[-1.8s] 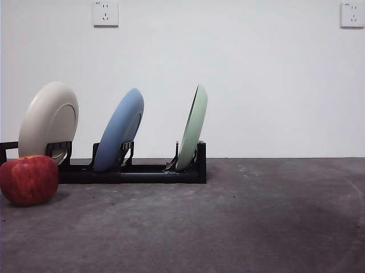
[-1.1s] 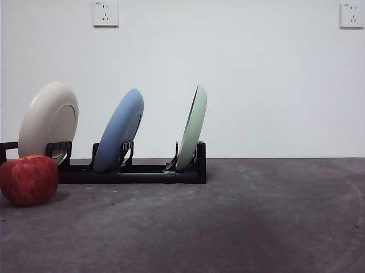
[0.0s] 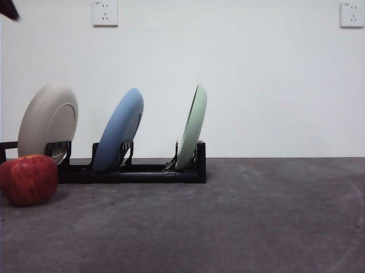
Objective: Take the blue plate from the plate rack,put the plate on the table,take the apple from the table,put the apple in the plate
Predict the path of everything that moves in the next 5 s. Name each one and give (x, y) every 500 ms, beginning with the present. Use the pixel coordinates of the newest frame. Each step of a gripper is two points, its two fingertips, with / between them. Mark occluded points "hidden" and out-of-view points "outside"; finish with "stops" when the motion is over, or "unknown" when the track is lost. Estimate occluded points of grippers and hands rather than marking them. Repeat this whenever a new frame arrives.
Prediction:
blue plate: (119, 130) (119, 130) (119, 130) (119, 130) (117, 130) (135, 86) (154, 48) (151, 19) (134, 89) (139, 182) (150, 219)
black robot gripper: (0, 24)/(19, 20) (70, 62)/(88, 56) (125, 95)/(143, 87) (126, 104)/(142, 100) (132, 100)/(139, 102) (142, 47)/(150, 49) (163, 2)/(171, 4) outside (155, 102)/(168, 115) (165, 173)/(177, 192) (176, 224)/(201, 254)

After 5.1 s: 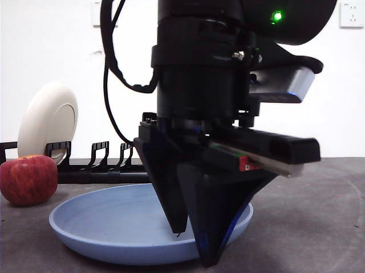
red apple: (29, 180) (29, 180) (29, 180) (29, 180) (29, 180) (28, 180) (26, 180) (35, 144) (57, 96) (95, 67) (151, 119)
black robot gripper: (179, 233)/(209, 266) (142, 93)/(168, 92) (124, 39)/(174, 78) (58, 30)/(124, 73) (10, 96)/(73, 118) (0, 153)/(58, 160) (0, 173)/(54, 171) (10, 139)/(65, 139) (32, 88)/(89, 94) (72, 56)/(128, 65) (128, 109)/(187, 115)

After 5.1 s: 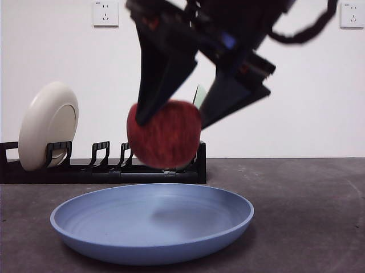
red apple: (164, 134) (159, 183) (158, 194) (153, 193) stops
black robot gripper: (140, 125)/(200, 129) (134, 181)/(193, 177) (127, 197)/(193, 193) (145, 82)/(211, 98) outside outside outside outside outside outside outside

